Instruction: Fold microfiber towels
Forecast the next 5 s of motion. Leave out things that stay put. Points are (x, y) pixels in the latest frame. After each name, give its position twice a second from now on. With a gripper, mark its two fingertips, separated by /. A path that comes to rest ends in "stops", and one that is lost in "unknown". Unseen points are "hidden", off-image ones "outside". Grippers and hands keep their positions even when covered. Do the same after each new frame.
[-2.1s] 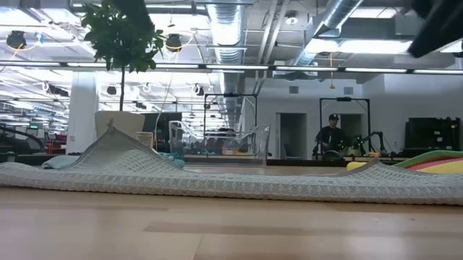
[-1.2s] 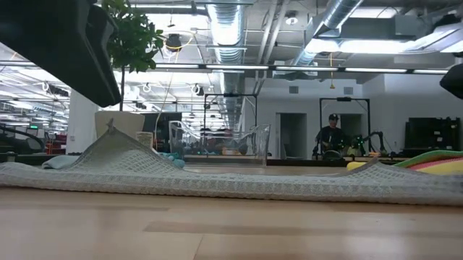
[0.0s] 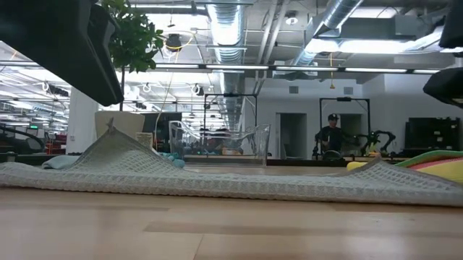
grey waffle-weave towel: (224, 179) (197, 177) (170, 166) (166, 172) (162, 177) (159, 181) stops
robot's left gripper: (120, 102)/(113, 104) (120, 102)/(111, 105) (119, 102)/(110, 105) (120, 101)/(112, 104) (121, 101)/(113, 104) (122, 97)/(117, 99) (49, 17)/(44, 3) (53, 104)/(51, 97) (60, 138)/(58, 137) (57, 150)/(54, 149) (57, 149)/(54, 149)
robot's right gripper: outside (370, 151)/(369, 150) (245, 103)/(244, 102) (205, 122)/(205, 122) (191, 92)/(187, 91) (210, 92)/(208, 93) (150, 86)/(156, 92) (171, 148)/(173, 142) (189, 145)/(184, 143) (187, 169)/(182, 164) (190, 170)/(186, 168)

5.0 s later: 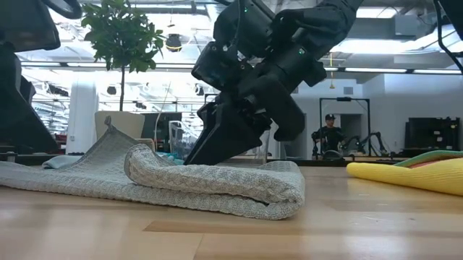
robot's left gripper: (57, 149)/(54, 149) (57, 149)/(54, 149) (56, 150)/(53, 150) (57, 150)/(54, 149) (57, 150)/(54, 149) (52, 136)/(51, 133) outside outside/(1, 184) (1, 194)/(2, 193) (8, 187)/(8, 186) (5, 187)/(5, 187)
robot's right gripper: (190, 170)/(186, 168) (193, 179)/(192, 179) (195, 168)/(195, 168) (193, 166)/(193, 165) (179, 152)/(179, 150) (185, 72)/(184, 79) (157, 84)/(156, 90) (163, 93)/(162, 98) (164, 92)/(163, 99) (120, 89)/(126, 93) (106, 134)/(114, 134)

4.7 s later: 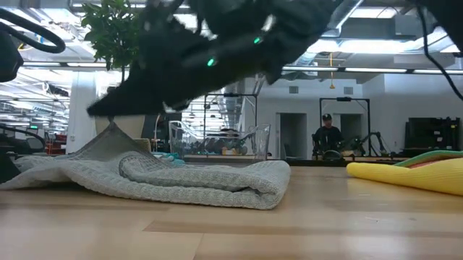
grey waffle-weave towel: (153, 177) (153, 178) (153, 181) (153, 181) (153, 181) (153, 181) (153, 182) (164, 177) (180, 168) (191, 162) (192, 166)
robot's left gripper: (6, 187)/(7, 187) (5, 187)/(5, 187) (5, 187)/(5, 187) (5, 187)/(5, 187) (11, 184)/(11, 184) (12, 184)/(12, 184) (12, 183)/(12, 183) (42, 132)/(42, 132) (146, 96)/(146, 96) (172, 80)/(172, 80) (184, 81)/(184, 80)
robot's right gripper: (92, 109)/(102, 111) (114, 133)/(122, 134) (121, 158)/(128, 157) (148, 68)/(151, 72) (149, 61)/(152, 64) (129, 149)/(130, 149) (133, 181)/(134, 180) (140, 71)/(141, 72) (239, 141)/(239, 141) (251, 158)/(252, 158) (241, 187)/(241, 187)

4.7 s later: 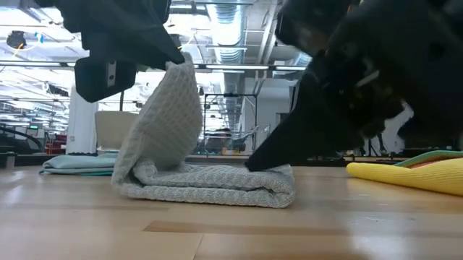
grey waffle-weave towel: (192, 161) (192, 169) (192, 177) (198, 174) (204, 174) (209, 176) (213, 178) (214, 177) (216, 177) (235, 166) (234, 176)
robot's left gripper: (182, 69)/(182, 69) (201, 95)/(202, 95) (212, 141)/(212, 140) (244, 135)/(244, 135) (245, 176)/(245, 176) (260, 163)/(260, 163) (270, 155)/(271, 155) (271, 154)/(274, 152) (280, 148)/(307, 121) (329, 91)/(369, 23) (292, 132)/(319, 105)
robot's right gripper: (248, 166)/(249, 166) (240, 187)/(240, 186) (242, 190)/(242, 189) (242, 190)/(242, 189) (242, 187)/(243, 186) (259, 139)/(260, 138) (264, 118)/(265, 118) (265, 119)/(265, 119) (263, 89)/(263, 91) (261, 86)/(261, 88) (271, 82)/(269, 85)

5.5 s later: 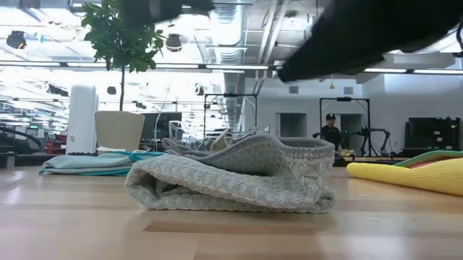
grey waffle-weave towel: (234, 176) (234, 176) (234, 176) (239, 181) (237, 178) (239, 178) (239, 180) (239, 180) (241, 176) (243, 173) (245, 174)
robot's left gripper: (211, 12)/outside outside (165, 2)/outside (163, 8)/outside (164, 9)/outside (162, 17)/outside (157, 19)/outside (157, 20)/outside (159, 20)/outside (164, 20)/outside (165, 22)/(171, 1)
robot's right gripper: (287, 68)/(281, 75) (205, 62)/(214, 78) (179, 145)/(191, 138) (182, 167)/(189, 161) (205, 140)/(206, 139) (215, 127)/(218, 124) (173, 159)/(185, 152) (179, 162)/(188, 156) (194, 141)/(195, 141) (240, 142)/(240, 142) (248, 111)/(249, 109)

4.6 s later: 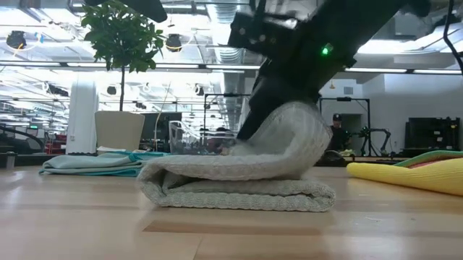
grey waffle-weave towel: (243, 172) (246, 174) (249, 177) (251, 179) (251, 179) (249, 179) (241, 174) (221, 169) (200, 162) (192, 169) (184, 176)
robot's left gripper: (164, 20)/outside (165, 22)/(171, 1) (152, 66)/(150, 51) (189, 89)/(177, 76) (210, 136)/(198, 151) (199, 158)/(186, 177) (197, 156)/(196, 157) (178, 136)/(179, 136) (140, 138)/(140, 138) (124, 127)/(124, 127) (121, 148)/(121, 147)
robot's right gripper: (240, 137)/(241, 136) (247, 119)/(248, 116) (298, 62)/(298, 61) (351, 29)/(348, 33) (350, 34)/(348, 37) (352, 33)/(350, 36) (353, 33)/(351, 36) (348, 29)/(347, 34) (329, 45)/(329, 51) (247, 75)/(254, 80) (214, 153)/(224, 150)

